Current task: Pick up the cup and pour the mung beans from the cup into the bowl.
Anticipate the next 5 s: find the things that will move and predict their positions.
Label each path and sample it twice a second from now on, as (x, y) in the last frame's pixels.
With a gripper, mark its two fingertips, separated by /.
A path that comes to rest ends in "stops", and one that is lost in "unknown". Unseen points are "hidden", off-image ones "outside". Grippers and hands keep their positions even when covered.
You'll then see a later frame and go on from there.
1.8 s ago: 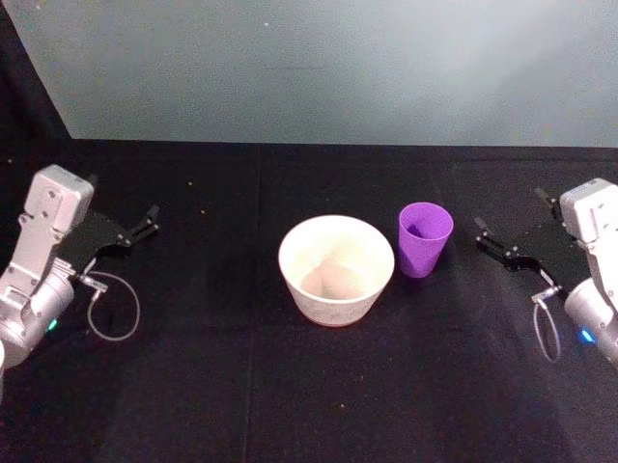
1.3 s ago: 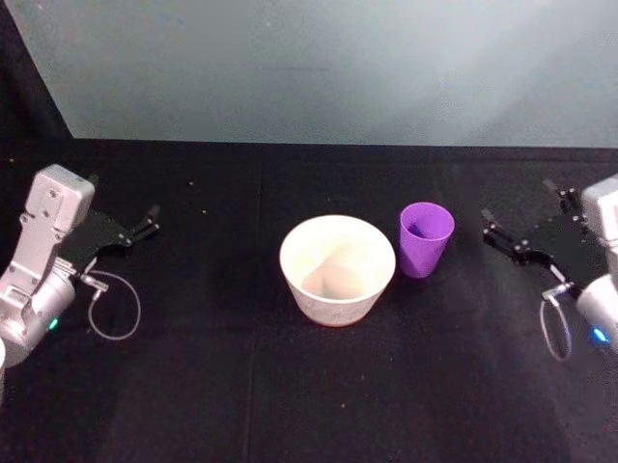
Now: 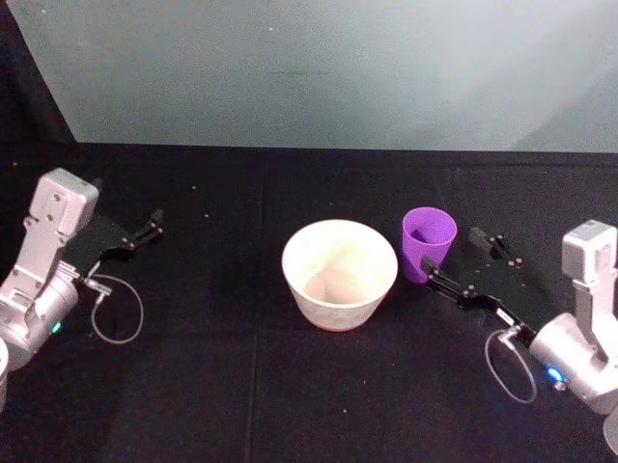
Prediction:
purple plastic cup: (424, 242) (424, 240) (423, 239) (419, 239) (418, 236) (418, 235) (424, 222) (443, 179) (464, 129) (474, 102) (474, 103)
right gripper: (425, 260)/(473, 231) (412, 247)/(459, 219) (400, 239)/(446, 211) (390, 235)/(436, 209) (388, 231)/(435, 205) (391, 228)/(435, 206) (398, 214)/(441, 194) (415, 171)/(461, 148) (431, 119)/(481, 94) (439, 90)/(491, 66) (439, 92)/(491, 68)

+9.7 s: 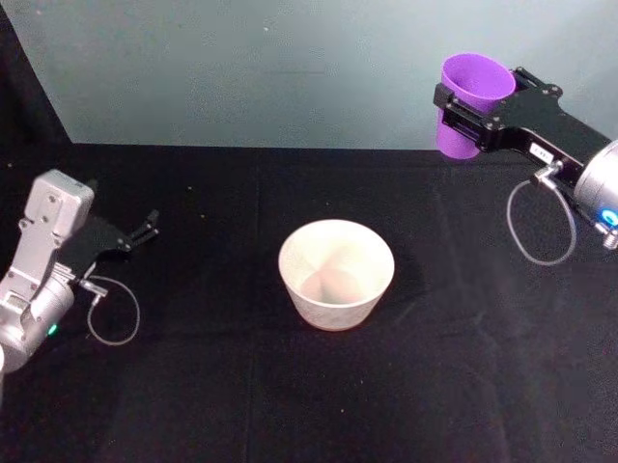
purple plastic cup: (472, 104) (472, 104) (472, 100) (472, 100) (472, 100) (472, 103) (472, 104) (473, 104) (450, 115) (429, 136) (422, 152)
right gripper: (437, 93)/(490, 68) (437, 93)/(490, 68) (437, 89)/(490, 65) (437, 89)/(490, 65) (437, 89)/(490, 65) (437, 91)/(490, 67) (437, 93)/(490, 68) (439, 93)/(491, 69) (418, 106)/(467, 82) (402, 140)/(442, 105) (399, 168)/(426, 122)

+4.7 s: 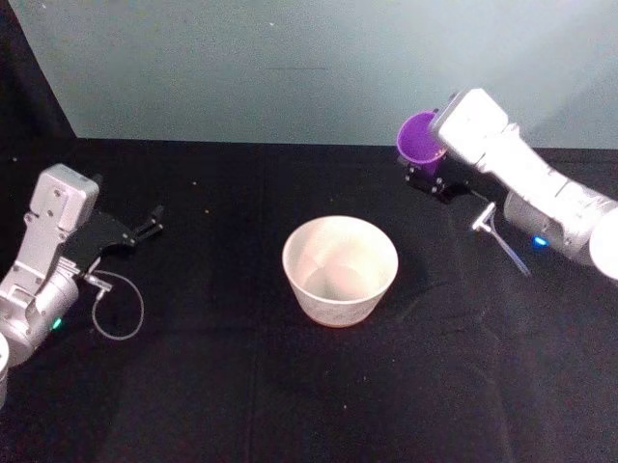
purple plastic cup: (425, 146) (419, 156) (414, 166) (408, 175) (403, 183) (398, 191) (399, 197) (402, 199) (402, 197) (402, 192) (403, 185)
green mung beans: (439, 155) (426, 166) (412, 177) (400, 187) (392, 198) (384, 208) (381, 216) (378, 226) (359, 248) (338, 270) (332, 279)
right gripper: (401, 158)/(436, 115) (398, 174)/(419, 127) (396, 190)/(401, 139) (393, 203)/(387, 150) (387, 213)/(379, 161) (382, 222)/(371, 171) (382, 229)/(370, 179) (386, 231)/(372, 182) (389, 231)/(370, 183) (390, 227)/(369, 179) (392, 218)/(369, 173)

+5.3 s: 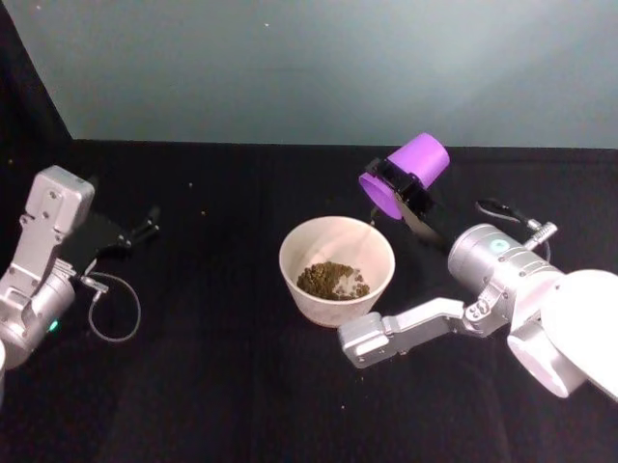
purple plastic cup: (405, 176) (403, 179) (409, 182) (430, 191) (442, 213) (443, 238) (435, 248) (431, 245) (430, 251) stops
right gripper: (396, 208)/(370, 167) (395, 211)/(366, 171) (397, 215)/(375, 171) (408, 210)/(424, 161) (416, 216)/(456, 181) (417, 232)/(461, 210) (408, 241)/(451, 220) (404, 238)/(448, 216) (404, 224)/(456, 194) (473, 186)/(541, 167) (507, 175)/(581, 162)

